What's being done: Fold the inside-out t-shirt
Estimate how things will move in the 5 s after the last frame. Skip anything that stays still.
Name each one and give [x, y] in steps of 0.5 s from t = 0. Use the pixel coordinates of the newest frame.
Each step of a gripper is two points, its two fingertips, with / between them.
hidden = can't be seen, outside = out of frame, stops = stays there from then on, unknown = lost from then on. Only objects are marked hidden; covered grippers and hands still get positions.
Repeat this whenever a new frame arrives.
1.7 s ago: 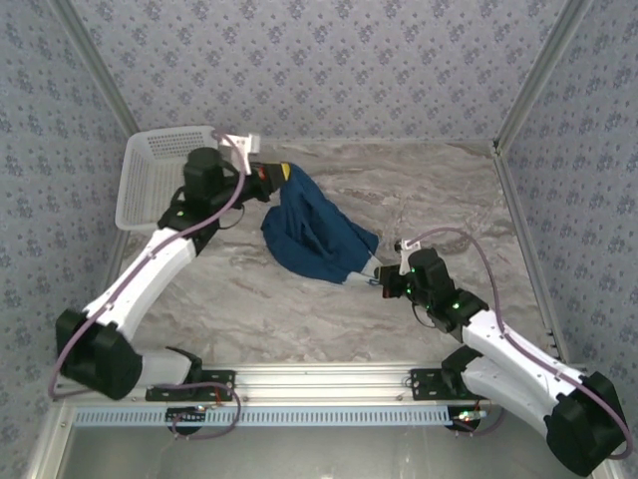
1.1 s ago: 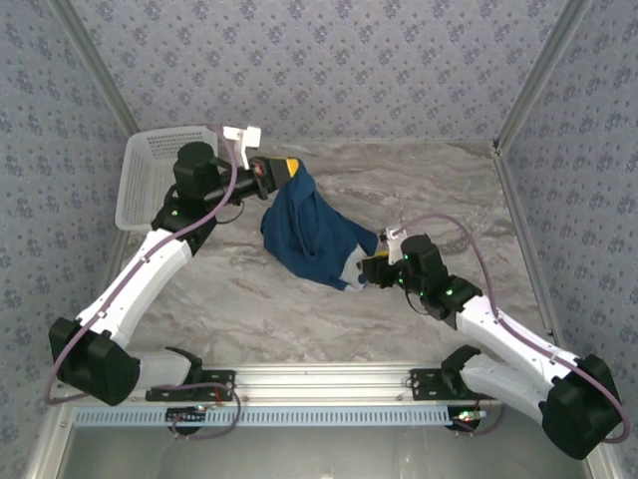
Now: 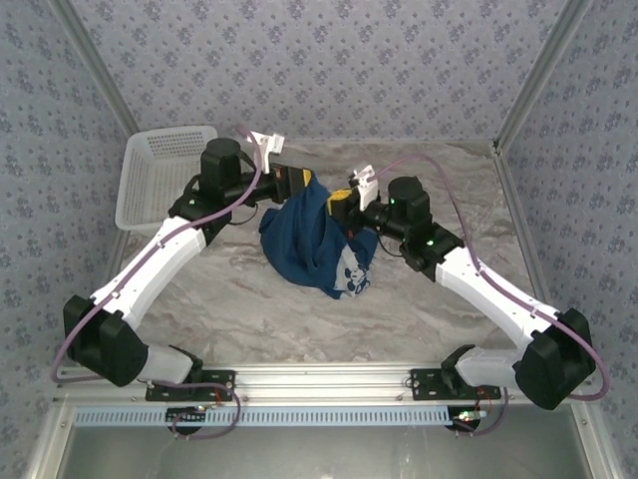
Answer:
dark blue t-shirt: [317, 239] [320, 238] [322, 236] [326, 221] [334, 173] [340, 192] [383, 183] [371, 191] [351, 226] stops
robot's left gripper: [307, 174]/[309, 174] [308, 247]/[329, 259] [331, 253]/[347, 267] [326, 240]/[326, 240] [254, 117]/[254, 117] [258, 106]/[258, 106] [330, 120]/[330, 120] [253, 232]/[261, 231] [246, 244]/[268, 243] [279, 217]/[282, 217] [269, 223]/[269, 223]
robot's right gripper: [328, 198]/[328, 198] [360, 192]/[361, 192] [364, 189]/[364, 189] [374, 183]/[375, 183] [420, 77]/[421, 77] [410, 91]/[411, 91] [475, 38]/[476, 38] [295, 171]/[296, 171] [277, 201]/[277, 201] [278, 200]/[280, 200] [310, 228]/[324, 219]

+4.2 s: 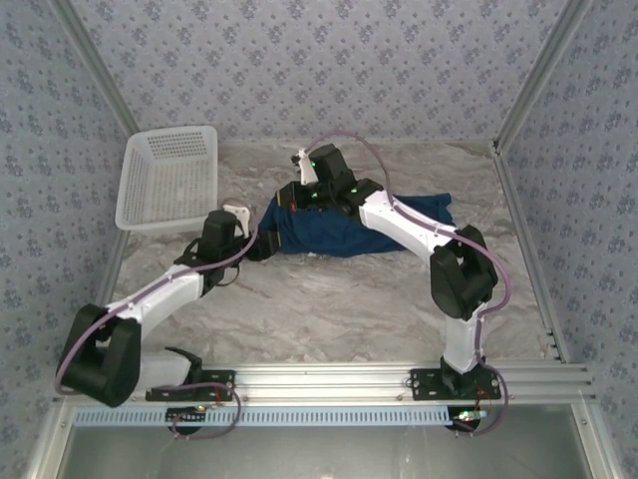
dark blue t-shirt: [352, 226] [354, 226] [355, 226] [355, 228] [351, 235] [345, 245] [338, 255] stops
robot's left gripper: [257, 237]/[276, 237] [276, 216]/[276, 216] [269, 225]/[269, 225] [268, 231]/[268, 231] [255, 247]/[255, 247] [247, 265]/[268, 263] [296, 248]/[316, 253] [318, 240]/[318, 240] [318, 240]/[318, 240] [304, 235]/[304, 235] [288, 249]/[309, 254]
robot's right gripper: [279, 199]/[280, 199] [287, 197]/[299, 197] [306, 241]/[318, 229] [320, 241]/[321, 241] [342, 244]/[342, 244] [331, 225]/[331, 225] [335, 230]/[335, 230] [344, 224]/[347, 224] [329, 267]/[348, 257] [335, 255]/[336, 255] [331, 259]/[331, 259]

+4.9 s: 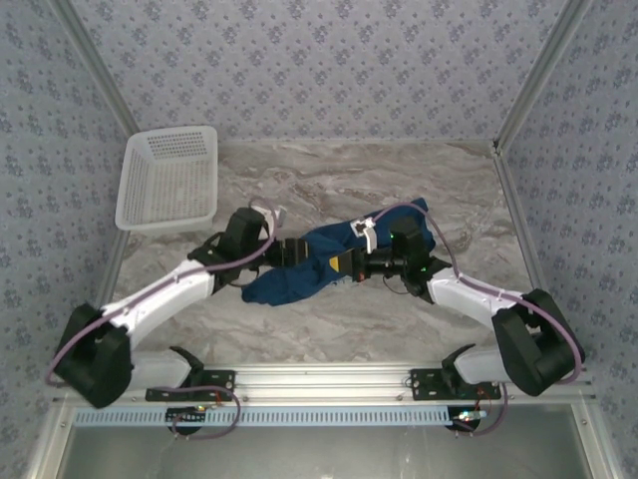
robot's left gripper: [283, 246]/[303, 247] [309, 262]/[320, 269] [325, 259]/[329, 261] [322, 245]/[322, 245] [320, 242]/[320, 242] [325, 268]/[346, 281] [332, 266]/[332, 266] [328, 263]/[328, 263] [322, 255]/[322, 255] [289, 248]/[308, 252] [309, 260]/[318, 265]
robot's right gripper: [331, 262]/[331, 261] [332, 253]/[332, 253] [336, 257]/[337, 257] [350, 251]/[351, 251] [360, 242]/[368, 239] [375, 251]/[383, 250] [366, 259]/[374, 256] [334, 276]/[344, 269] [335, 269]/[335, 269] [331, 262]/[331, 262] [329, 262]/[329, 262]

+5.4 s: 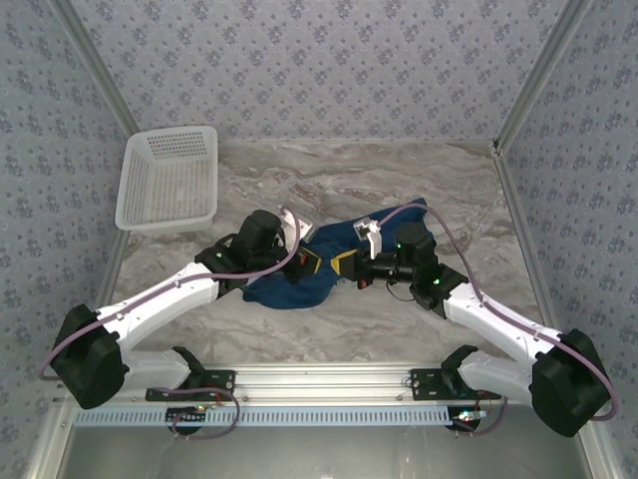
robot's left gripper: [319, 261]/[319, 261] [318, 257]/[318, 257] [320, 256]/[320, 256] [320, 257]/[320, 257] [319, 260]/[319, 260] [319, 262]/[319, 262] [314, 256]/[315, 257] [309, 257]/[322, 267] [311, 243]/[318, 248] [290, 239]/[304, 245] [332, 246]/[345, 254]
robot's right gripper: [332, 262]/[333, 262] [338, 255]/[339, 255] [341, 255]/[341, 255] [345, 262]/[350, 257] [328, 270]/[333, 265] [325, 262]/[331, 255] [335, 257]/[335, 256] [342, 245]/[343, 245] [348, 239]/[348, 238] [341, 229]/[341, 229] [338, 226]/[338, 226]

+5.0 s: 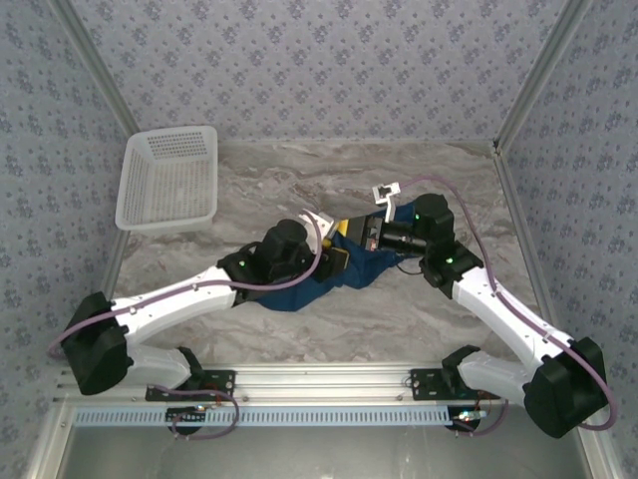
robot's left gripper: [333, 246]/[345, 253] [330, 248]/[330, 248] [324, 250]/[324, 250] [309, 250]/[311, 252] [300, 250]/[318, 266] [309, 240]/[329, 261] [299, 241]/[320, 259] [312, 241]/[333, 265] [325, 237]/[325, 237] stops
robot's right gripper: [338, 226]/[338, 226] [353, 227]/[359, 226] [339, 254]/[352, 245] [344, 247]/[345, 247] [341, 250]/[342, 250] [341, 247]/[341, 247] [344, 244]/[345, 244] [344, 241]/[344, 241] [353, 244]/[355, 244] [350, 256]/[362, 252] [336, 264]/[344, 261]

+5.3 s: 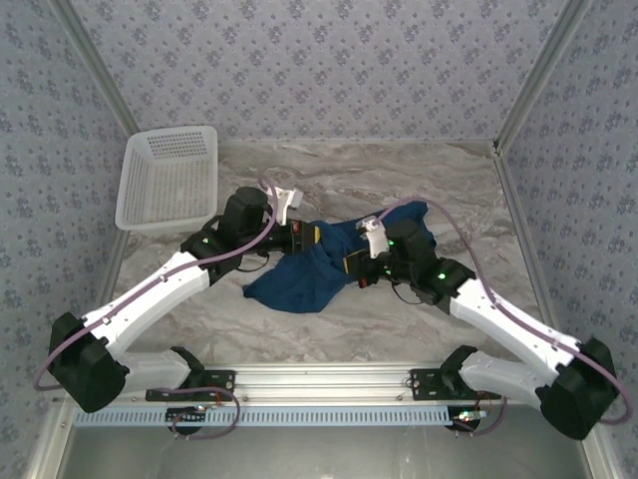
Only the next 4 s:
robot's left gripper: [318, 232]/[318, 232] [295, 231]/[299, 230] [280, 235]/[298, 239] [320, 241]/[328, 248] [330, 243]/[330, 243] [329, 239]/[329, 239] [328, 247]/[328, 247] [290, 234]/[306, 248] [301, 254]/[318, 273]
robot's right gripper: [345, 261]/[345, 261] [348, 254]/[348, 254] [341, 243]/[341, 243] [340, 244]/[341, 244] [344, 247]/[344, 247] [341, 263]/[354, 249] [328, 256]/[332, 246] [343, 242]/[344, 242] [349, 236]/[349, 235]

